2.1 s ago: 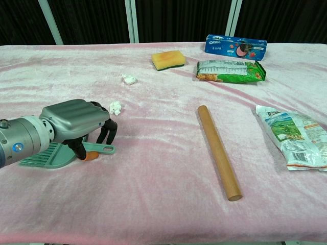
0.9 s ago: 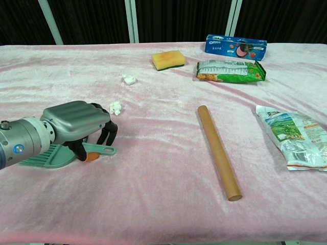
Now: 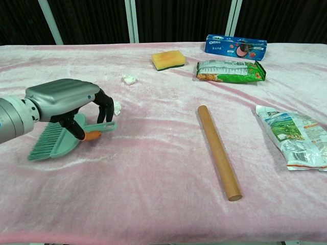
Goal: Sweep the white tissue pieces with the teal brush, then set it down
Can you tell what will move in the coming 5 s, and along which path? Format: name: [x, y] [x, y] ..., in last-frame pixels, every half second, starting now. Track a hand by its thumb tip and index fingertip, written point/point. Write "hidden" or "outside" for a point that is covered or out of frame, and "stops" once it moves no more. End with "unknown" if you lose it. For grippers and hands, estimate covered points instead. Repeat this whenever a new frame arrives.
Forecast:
teal brush: [66, 134] [65, 114] [67, 86] [91, 81] [105, 91] [115, 94] [125, 81] [115, 61] [102, 50] [113, 69] [129, 77]
five-fingered robot hand: [101, 133]/[100, 124] [89, 96]/[88, 89] [83, 63]/[82, 57] [110, 61]/[110, 55] [126, 73]/[125, 66] [136, 77]/[135, 71] [146, 61]/[144, 55] [137, 44]/[135, 37] [125, 34]/[123, 27] [134, 51]/[131, 45] [150, 60]/[147, 54]

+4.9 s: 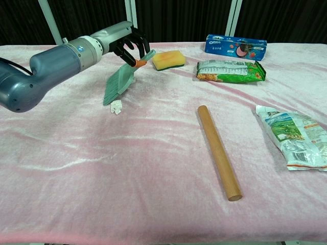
teal brush: [124, 79] [149, 71] [155, 52] [126, 76] [135, 88] [146, 60] [126, 42] [134, 61] [159, 73] [186, 58] [163, 62]
crumpled white tissue: [117, 107] [131, 109] [133, 111] [133, 111] [133, 111] [140, 108] [140, 111] stops
crumpled white tissue: [129, 79] hidden [147, 80] [146, 80] [146, 80] [146, 80] [146, 80] [146, 80] [151, 80] [160, 83] [160, 84]
five-fingered robot hand: [146, 62]/[143, 57] [167, 50]/[164, 44] [173, 27]/[171, 21] [145, 54]/[144, 48] [155, 67]/[153, 61] [165, 37]/[162, 30] [144, 20]/[141, 13] [152, 39]/[149, 34] [179, 50]/[174, 45] [203, 27]/[199, 22] [181, 36]/[178, 31]

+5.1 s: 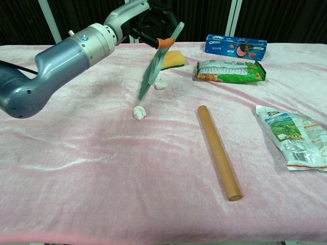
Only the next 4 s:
teal brush: [156, 64] [141, 85] [162, 69] [148, 44] [86, 70] [77, 93] [88, 107] stops
five-fingered robot hand: [174, 40]/[172, 35] [164, 67]/[162, 62] [187, 48]/[185, 42] [174, 24]/[171, 18] [114, 59]/[113, 53] [101, 90]/[108, 75] [106, 106]/[123, 78] [106, 83]/[127, 48] outside

